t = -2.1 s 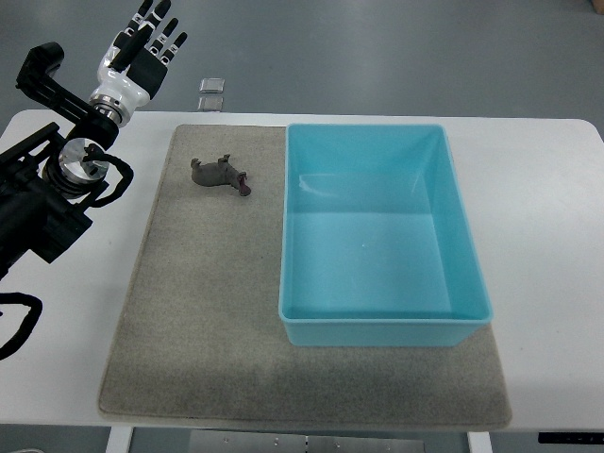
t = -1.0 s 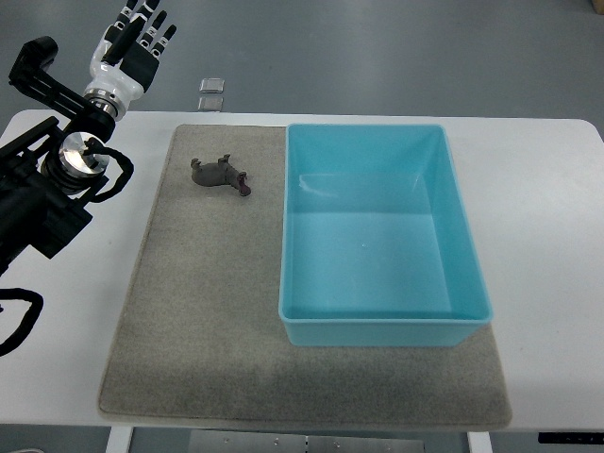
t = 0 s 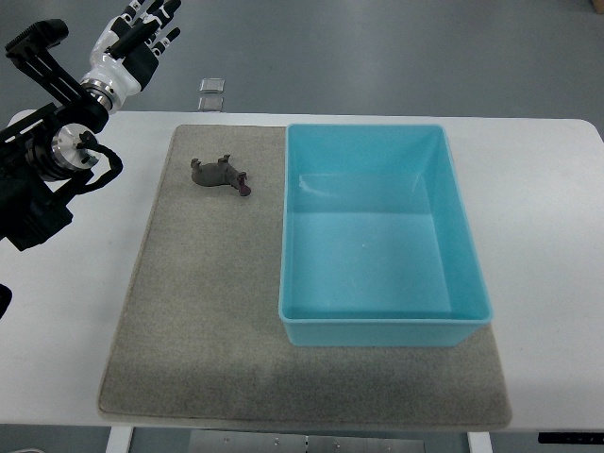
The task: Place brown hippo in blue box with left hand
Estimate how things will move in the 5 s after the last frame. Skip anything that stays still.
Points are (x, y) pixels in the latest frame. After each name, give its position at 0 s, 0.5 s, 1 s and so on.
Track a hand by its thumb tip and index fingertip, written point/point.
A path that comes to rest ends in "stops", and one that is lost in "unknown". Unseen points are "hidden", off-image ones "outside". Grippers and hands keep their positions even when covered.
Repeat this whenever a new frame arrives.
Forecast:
white and black robot hand: (177, 2)/(147, 0) (239, 74)/(223, 29) (255, 137)/(263, 70) (233, 174)/(265, 112) (222, 189)/(263, 133) (216, 195)/(257, 141) (209, 201)/(251, 149) (209, 207)/(251, 156) (209, 210)/(250, 159) (211, 209)/(248, 168) (216, 196)/(245, 166)

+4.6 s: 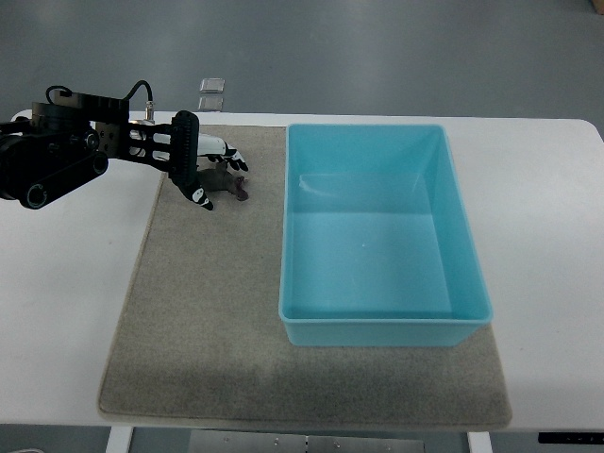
brown toy hippo: (219, 180) (220, 174) (221, 168) (243, 136) (286, 117) (333, 145) (376, 184) (385, 230) (407, 225) stops
white and black robot hand: (211, 209)/(247, 170) (217, 194)/(244, 165) (223, 180)/(241, 160) (246, 147)/(260, 129) (289, 130)/(302, 110) (334, 158)/(351, 138) (374, 198)/(396, 177) (379, 217)/(410, 197) (357, 180)/(381, 156) (323, 138)/(357, 68) (296, 92)/(298, 7)

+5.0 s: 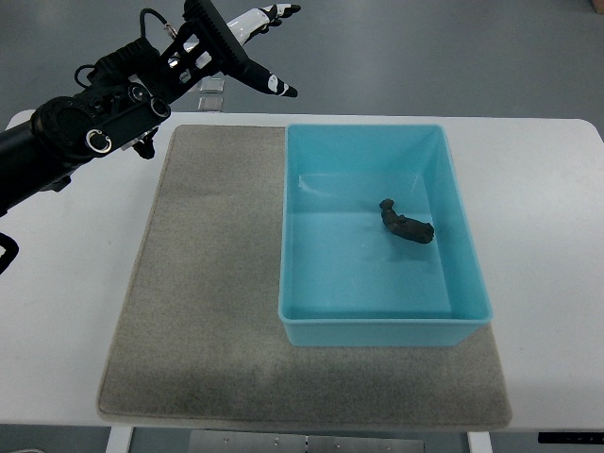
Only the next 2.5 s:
white and black robot hand: (296, 93)/(300, 8) (284, 55)/(255, 2) (263, 27)/(223, 0) (238, 8)/(201, 0) (217, 0)/(182, 0) (210, 0)/(174, 0)

